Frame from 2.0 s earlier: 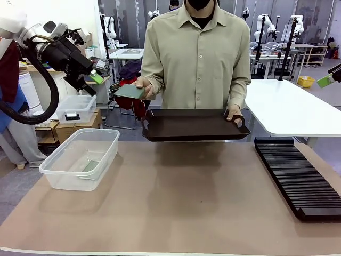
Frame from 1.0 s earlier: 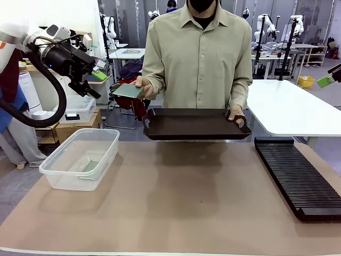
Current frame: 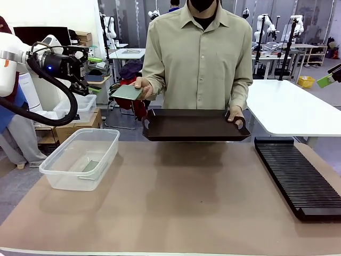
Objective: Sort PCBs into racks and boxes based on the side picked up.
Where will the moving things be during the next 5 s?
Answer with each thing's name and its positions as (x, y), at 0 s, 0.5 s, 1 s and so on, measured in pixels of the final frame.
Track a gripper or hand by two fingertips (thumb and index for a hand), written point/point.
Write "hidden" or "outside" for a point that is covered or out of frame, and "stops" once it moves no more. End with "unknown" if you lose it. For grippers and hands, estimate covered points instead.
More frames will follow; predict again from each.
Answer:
green circuit board: (127, 92) (127, 91) (126, 91) (126, 91) (126, 90) (125, 91) (124, 91) (124, 91) (124, 90) (124, 90) (119, 88)
hand on the left: (137, 87)/(129, 87) (137, 86)/(130, 86) (137, 86)/(129, 85) (135, 86)/(128, 86) (136, 86)/(128, 85) (136, 86)/(128, 85) (135, 86)/(128, 86) (134, 86)/(128, 85) (134, 85)/(128, 85) (134, 84)/(128, 84) (131, 82)/(127, 84)
robot's left gripper: (102, 63)/(101, 90) (104, 62)/(104, 89) (114, 74)/(112, 98) (120, 80)/(118, 103) (128, 92)/(127, 102) (127, 96)/(127, 99) (127, 95)/(126, 96) (126, 93)/(126, 94) (126, 92)/(126, 93) (126, 92)/(126, 93) (121, 91)/(121, 91)

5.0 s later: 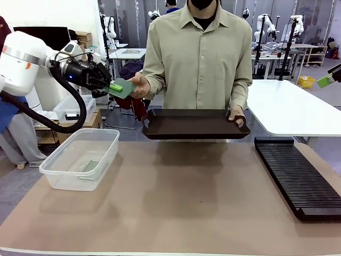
green circuit board: (119, 88) (108, 79) (93, 91) (92, 110) (92, 129) (92, 143) (92, 147) (92, 150) (92, 156) (91, 163) (91, 169)
dark brown tray: (196, 124) (191, 124) (186, 125) (189, 125) (192, 126) (194, 126) (195, 126) (196, 126) (197, 126) stops
hand on the left: (131, 82)/(127, 84) (144, 119)/(137, 122) (139, 122)/(132, 123) (141, 121)/(133, 122) (145, 121)/(137, 121) (148, 121)/(140, 120) (149, 121)/(140, 120) stops
hand on the right: (230, 119)/(238, 124) (226, 119)/(234, 123) (220, 118)/(228, 121) (223, 120)/(231, 124) (227, 121)/(235, 125) (230, 122)/(238, 126) stops
robot's left gripper: (121, 91)/(121, 91) (111, 82)/(110, 83) (93, 94)/(93, 94) (94, 115)/(94, 115) (94, 136)/(93, 136) (94, 149)/(94, 149) (94, 148)/(94, 148) (93, 155)/(92, 155) (95, 164)/(94, 164) (97, 162)/(87, 165) (88, 153)/(74, 154)

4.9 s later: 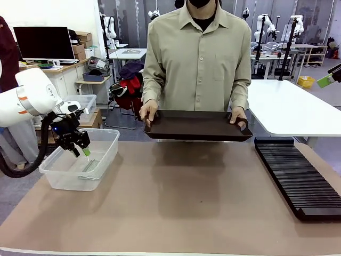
robot's left gripper: (90, 154)/(75, 156) (85, 146)/(71, 144) (83, 140)/(71, 135) (80, 124)/(75, 119) (86, 111)/(85, 104) (84, 103)/(84, 96) (84, 101)/(82, 92) (83, 95)/(80, 86) stops

